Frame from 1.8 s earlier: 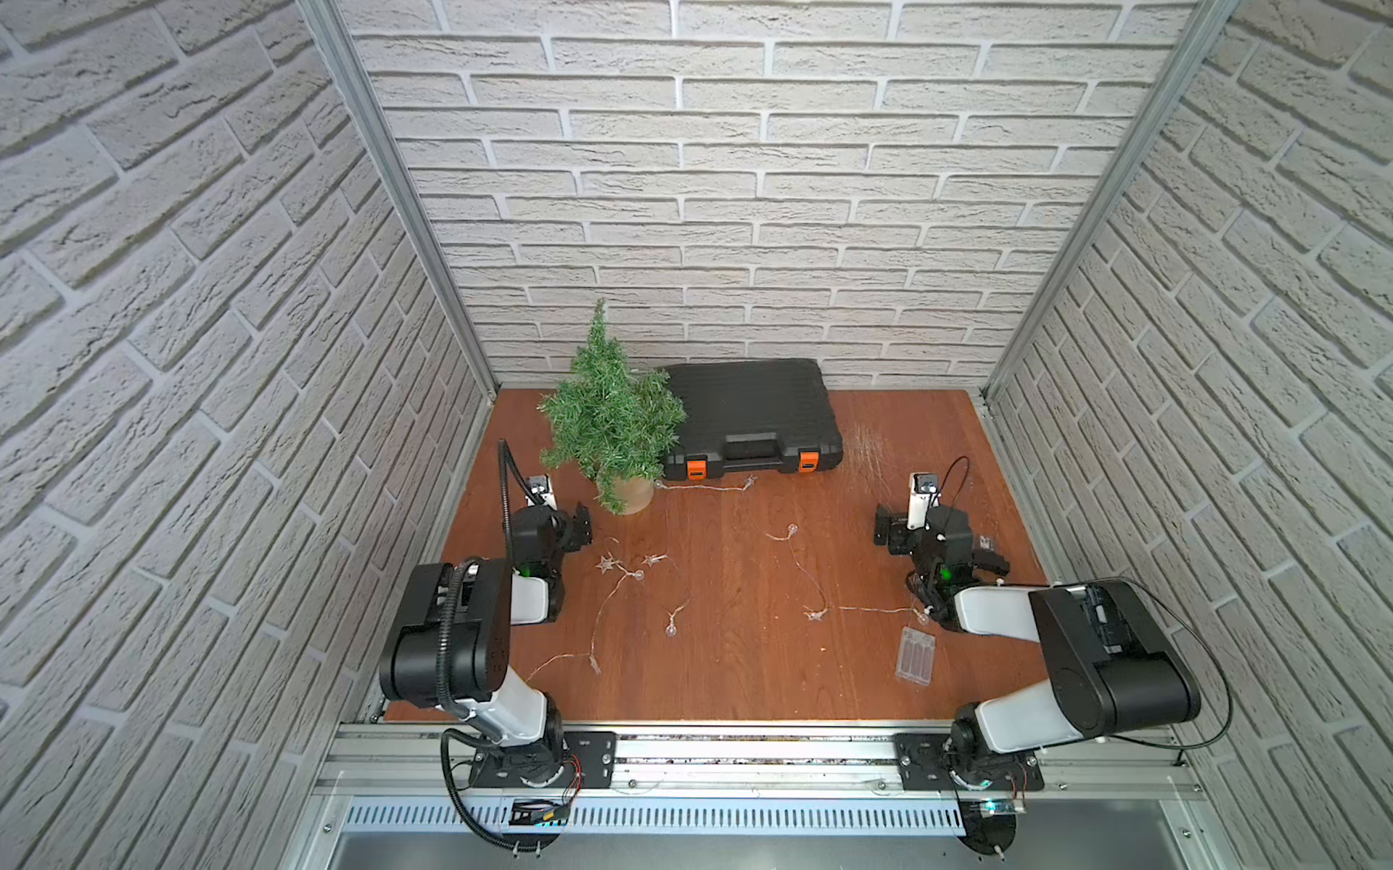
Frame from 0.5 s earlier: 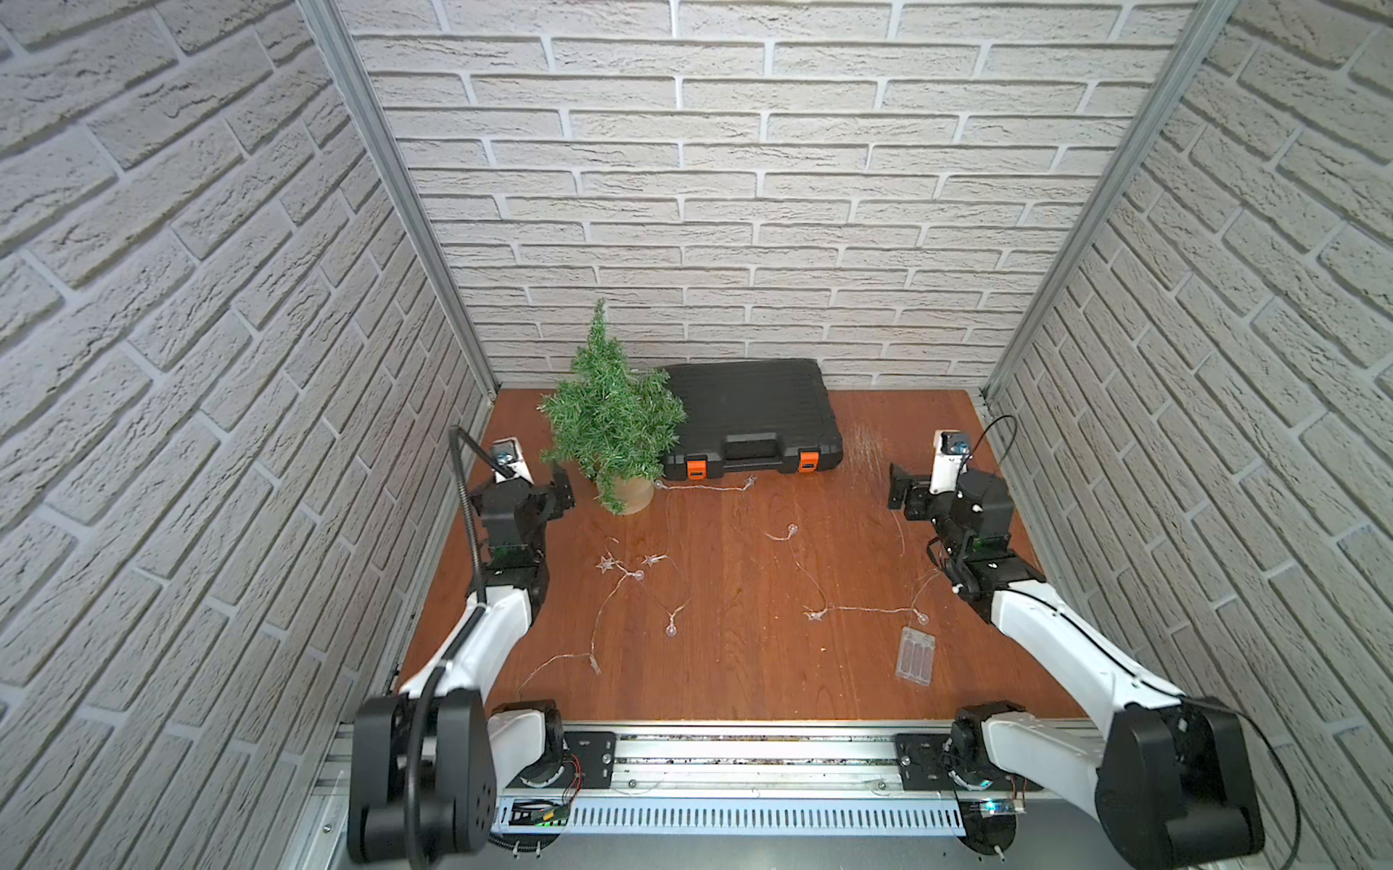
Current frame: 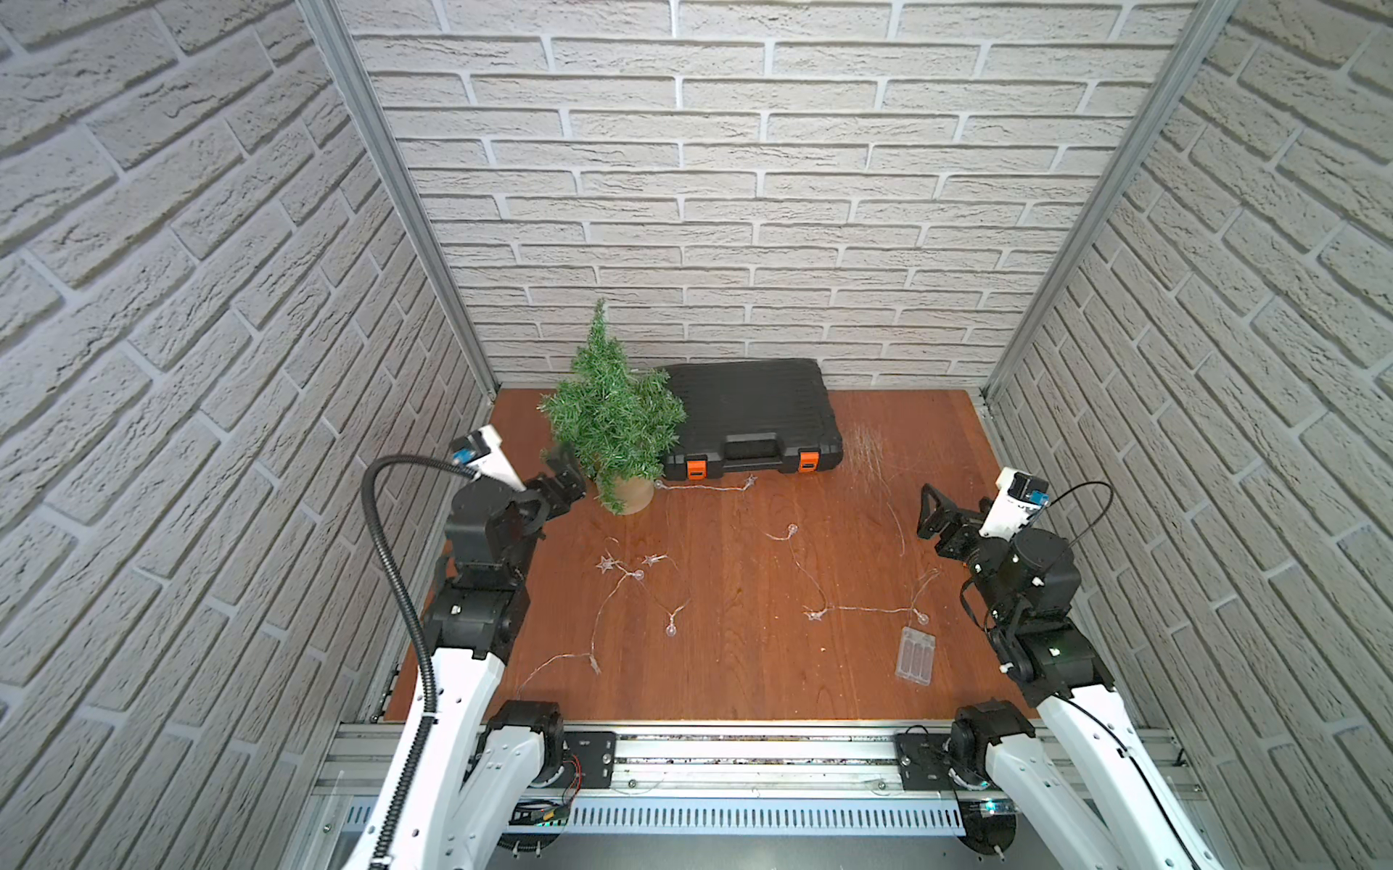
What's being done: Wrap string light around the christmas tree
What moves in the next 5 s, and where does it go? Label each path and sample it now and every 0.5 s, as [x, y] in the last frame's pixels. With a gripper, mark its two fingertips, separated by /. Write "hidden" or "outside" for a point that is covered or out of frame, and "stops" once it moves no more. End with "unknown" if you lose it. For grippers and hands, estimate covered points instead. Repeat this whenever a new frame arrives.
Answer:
small green christmas tree: [614, 422] [614, 422] [614, 422] [614, 422] [621, 420] [638, 408] [715, 479] [765, 527] stops
robot's left gripper: [516, 468]/[570, 446] [576, 383]/[639, 387] [575, 351]/[608, 351] [596, 342]/[601, 342] [606, 340]/[609, 340] [613, 308]/[617, 309] [719, 397]/[722, 399] [781, 445]/[784, 448] [780, 451]/[785, 454] [741, 422]/[786, 453] [632, 479]/[676, 492]
robot's right gripper: [925, 487]/[978, 501] [899, 515]/[949, 525] [893, 517]/[940, 526] [889, 517]/[936, 526] [888, 518]/[935, 526] [881, 521]/[925, 528] [849, 528]/[887, 530] [838, 536]/[874, 534] [836, 538]/[872, 536] [842, 554]/[878, 555] [841, 587]/[863, 588]

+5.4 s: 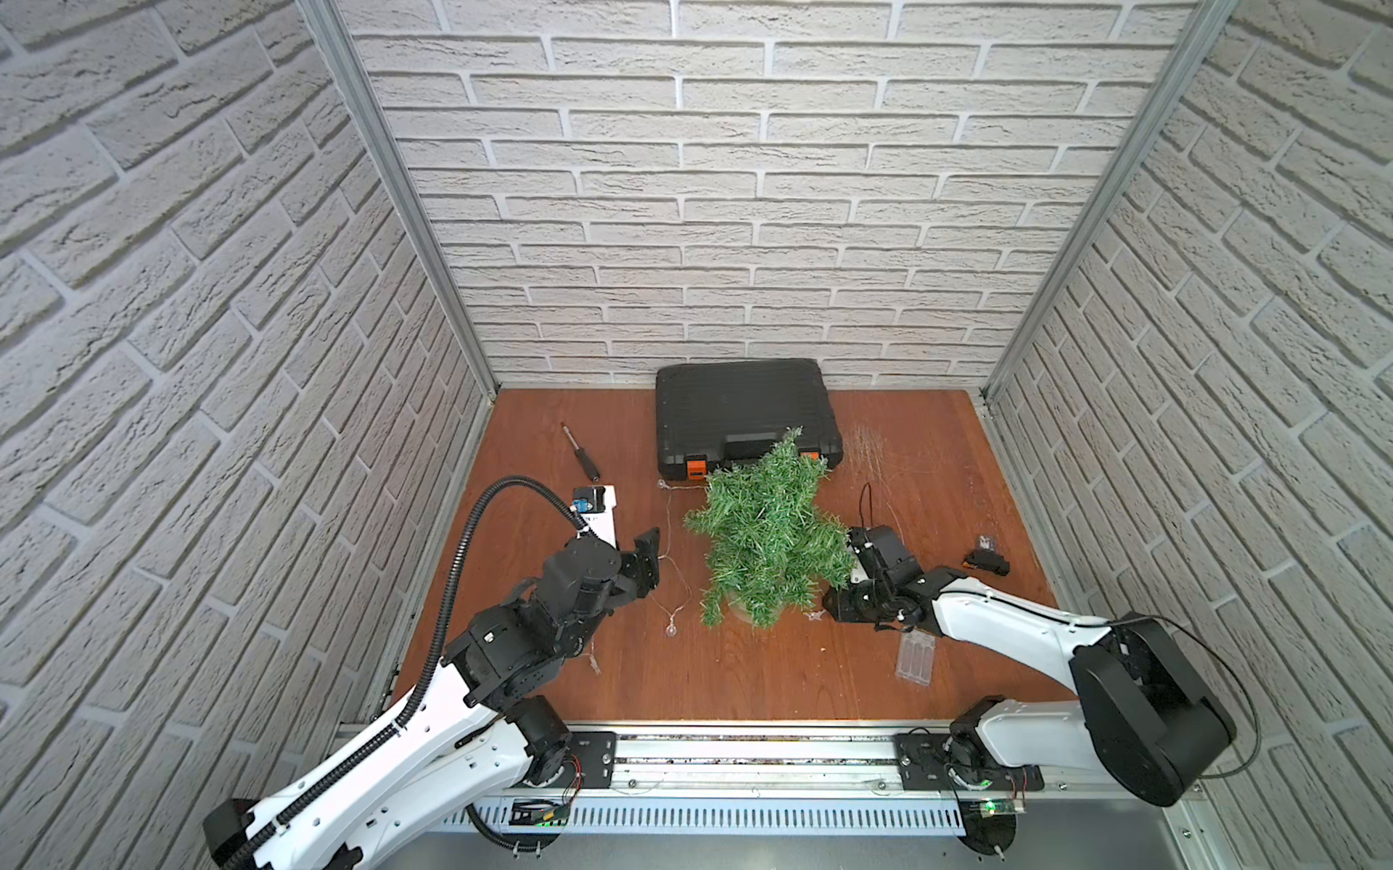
star string light with clear battery box: [734, 581] [734, 581] [737, 581] [739, 580] [740, 579] [740, 579] [740, 579] [741, 577] [745, 569] [747, 556] [749, 544]
robot's left gripper: [613, 532]/[655, 532] [586, 557]/[617, 541] [615, 568]/[644, 557] [644, 557]/[664, 553] [648, 556]/[669, 554] [662, 543]/[684, 542] [676, 546]/[694, 547] [684, 541]/[685, 541] [674, 515]/[675, 515] [666, 477]/[666, 477] [650, 434]/[650, 434]
robot's right gripper: [822, 604]/[838, 605] [821, 593]/[822, 593] [842, 568]/[843, 568] [859, 552]/[859, 552] [861, 542]/[861, 542] [863, 534]/[863, 534] [864, 532]/[864, 532] [868, 529]/[869, 529] [888, 498]/[888, 499] [908, 463]/[909, 463] [922, 442]/[923, 442]

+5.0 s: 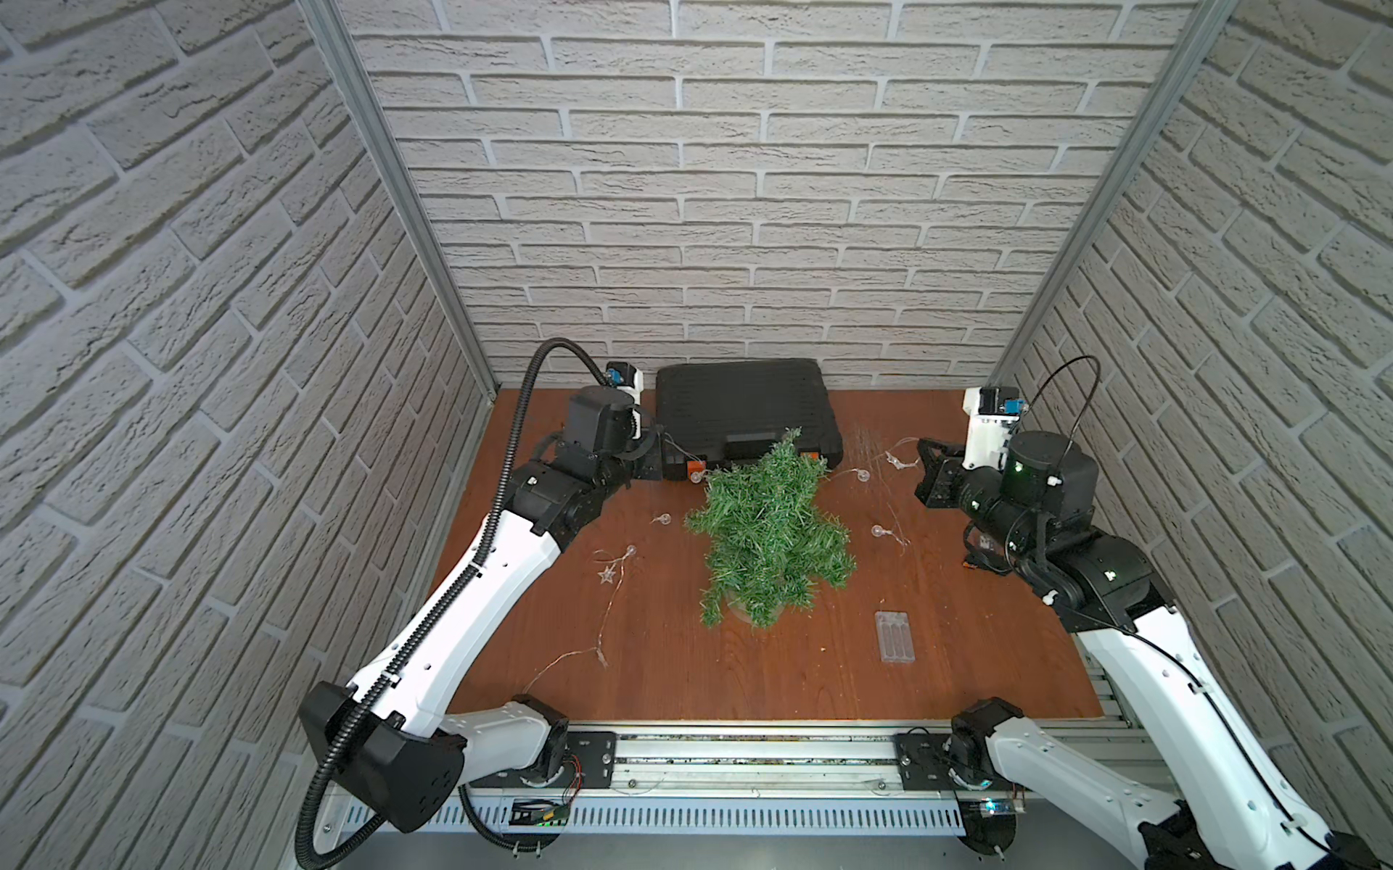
star string light with clear battery box: [749, 544] [749, 537] [749, 547] [749, 548] [749, 548] [749, 548] [751, 544] [758, 531] [768, 515] [779, 503] [777, 516]
robot's left gripper: [649, 434]/[650, 434] [648, 410]/[649, 410] [648, 426]/[653, 426] [639, 537]/[660, 538] [650, 548]/[681, 558] [670, 539]/[684, 545] [671, 511]/[672, 511] [656, 449]/[656, 449] [636, 399]/[637, 399] [656, 361]/[656, 361] [695, 369]/[696, 369]
robot's right gripper: [922, 442]/[923, 442] [933, 423]/[934, 423] [907, 420]/[907, 420] [901, 416]/[902, 416] [901, 426]/[902, 426] [905, 425]/[905, 425] [922, 421]/[923, 421] [950, 398]/[951, 398] [970, 385]/[971, 385] [994, 398]/[995, 398] [911, 476]/[912, 477]

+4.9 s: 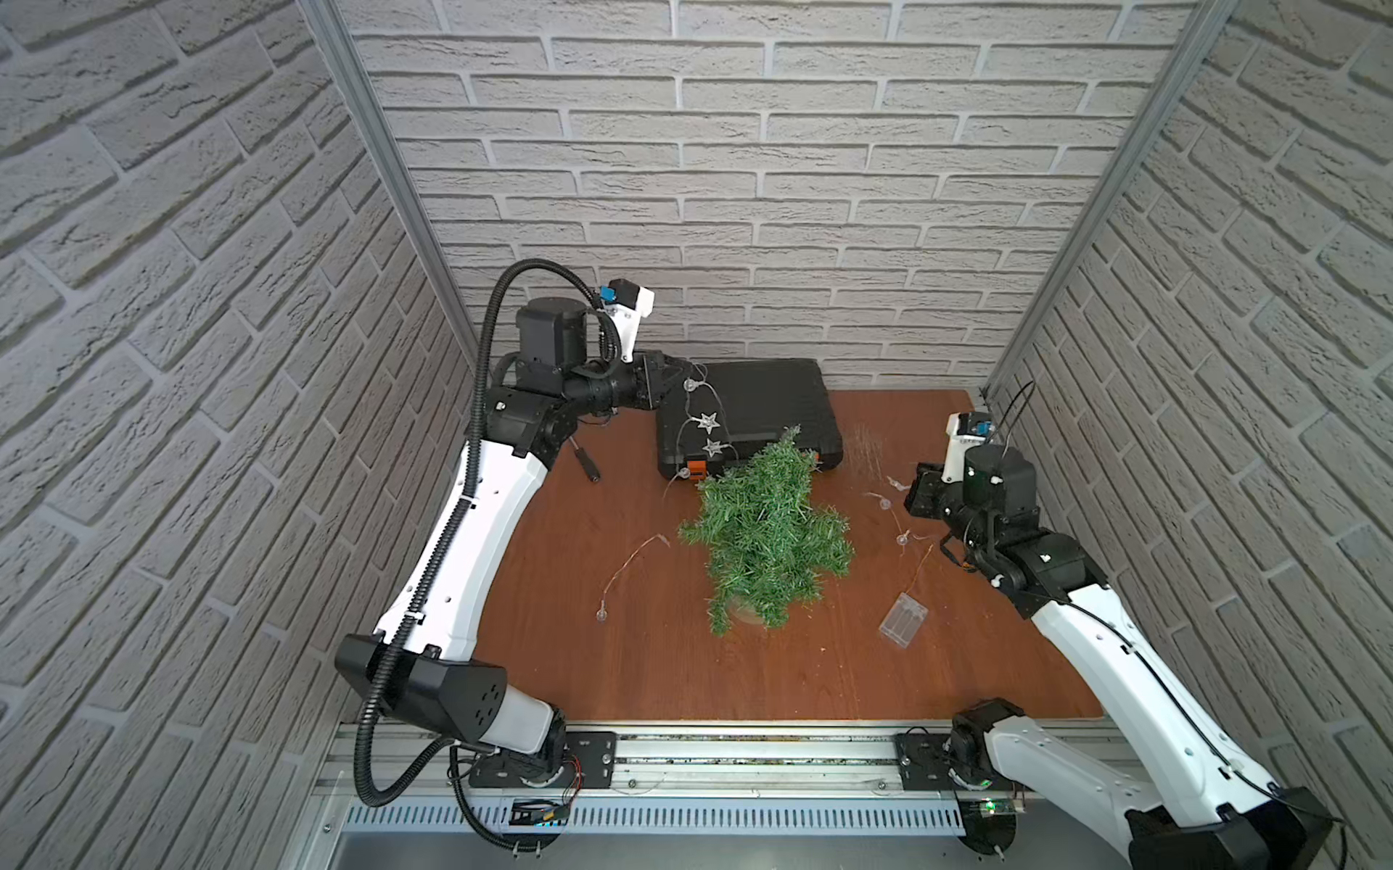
star string light with clear battery box: [777, 513] [777, 526] [777, 526] [779, 528] [779, 526] [781, 522] [784, 515] [790, 522] [790, 550] stops
robot's left gripper: [690, 369]/[691, 369] [704, 367]/[705, 367] [710, 377]/[711, 377] [724, 384]/[724, 384] [730, 386]/[731, 386] [716, 388]/[717, 388] [697, 421]/[698, 421] [680, 455]/[680, 456] [697, 500]/[697, 501] [694, 520]/[695, 520] [687, 526]/[703, 535]
robot's right gripper: [920, 467]/[921, 467] [877, 469]/[913, 471] [797, 404]/[817, 384] [737, 419]/[749, 390] [725, 404]/[740, 382] [738, 362]/[761, 349] [789, 335]/[800, 332] [846, 352]/[847, 352] [822, 461]/[822, 460] [812, 508]/[820, 497] [836, 531]/[864, 496]

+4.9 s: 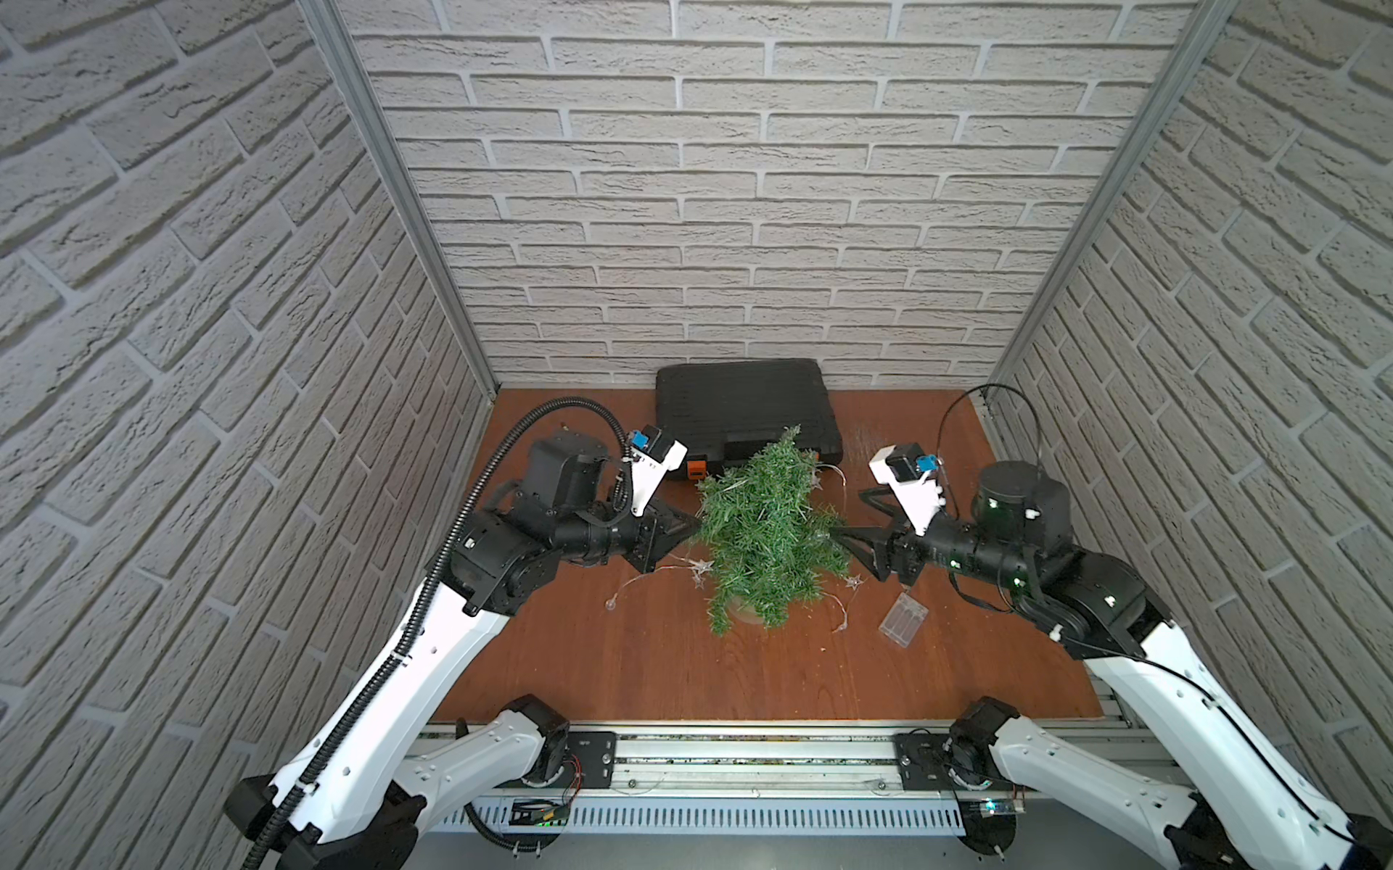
robot's left gripper: [695, 524]/[700, 527] [633, 521]/[676, 539] [574, 575]/[611, 566] [660, 571]/[691, 569] [683, 559]/[699, 559] [651, 535]/[652, 535] [593, 533]/[594, 532] [662, 566]/[662, 566] [719, 588]/[720, 589] [778, 583]/[779, 583] [795, 570]/[795, 571]
robot's right gripper: [831, 531]/[858, 498] [850, 533]/[881, 499] [866, 527]/[900, 500] [862, 533]/[896, 507] [861, 531]/[895, 504] [865, 528]/[899, 502] [870, 519]/[904, 496] [844, 538]/[866, 507] [803, 605]/[804, 580] [775, 662]/[775, 631] [772, 647]/[776, 614]

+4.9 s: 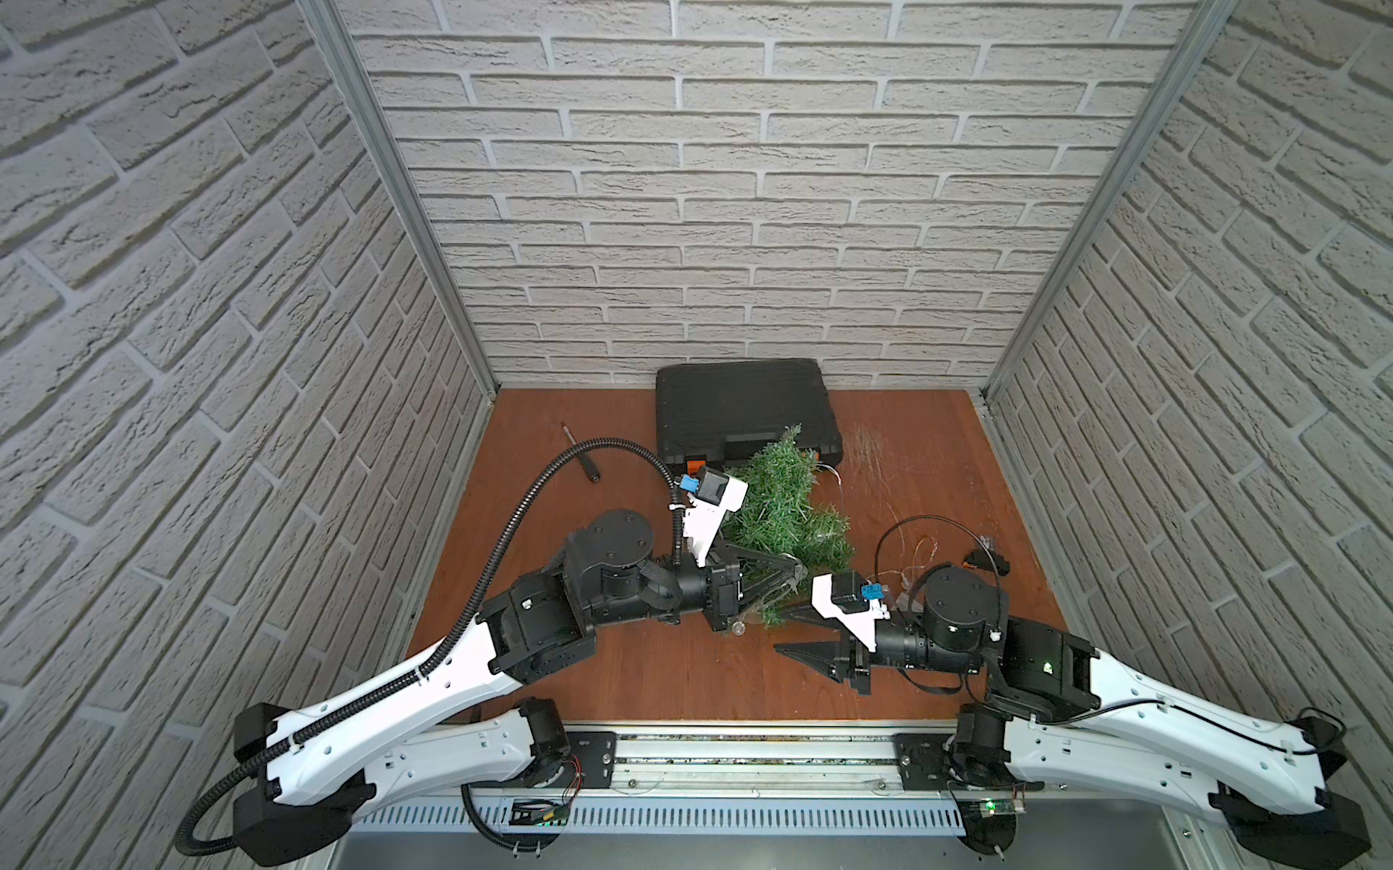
star string light with clear battery box: [816, 557] [818, 561] [818, 557] [824, 552] [824, 551] [830, 544] [834, 533] [832, 523] [826, 518] [820, 514] [815, 512]
robot's left gripper: [793, 571]/[794, 571] [808, 573]/[808, 574] [806, 559]/[806, 559] [836, 552]/[836, 553] [793, 553]/[794, 553] [872, 534]/[872, 534] [858, 485]/[858, 486] [825, 488]/[858, 516] [663, 386]/[704, 402] [701, 401]/[725, 408] [758, 388]/[780, 408]
robot's right gripper: [774, 649]/[777, 617] [762, 633]/[769, 598] [799, 601]/[800, 600] [863, 534]/[864, 533] [836, 533]/[837, 532] [901, 479]/[902, 479] [900, 442]/[901, 441] [906, 368]/[907, 368] [840, 359]/[841, 358] [803, 352]/[803, 352] [786, 346]/[786, 346]

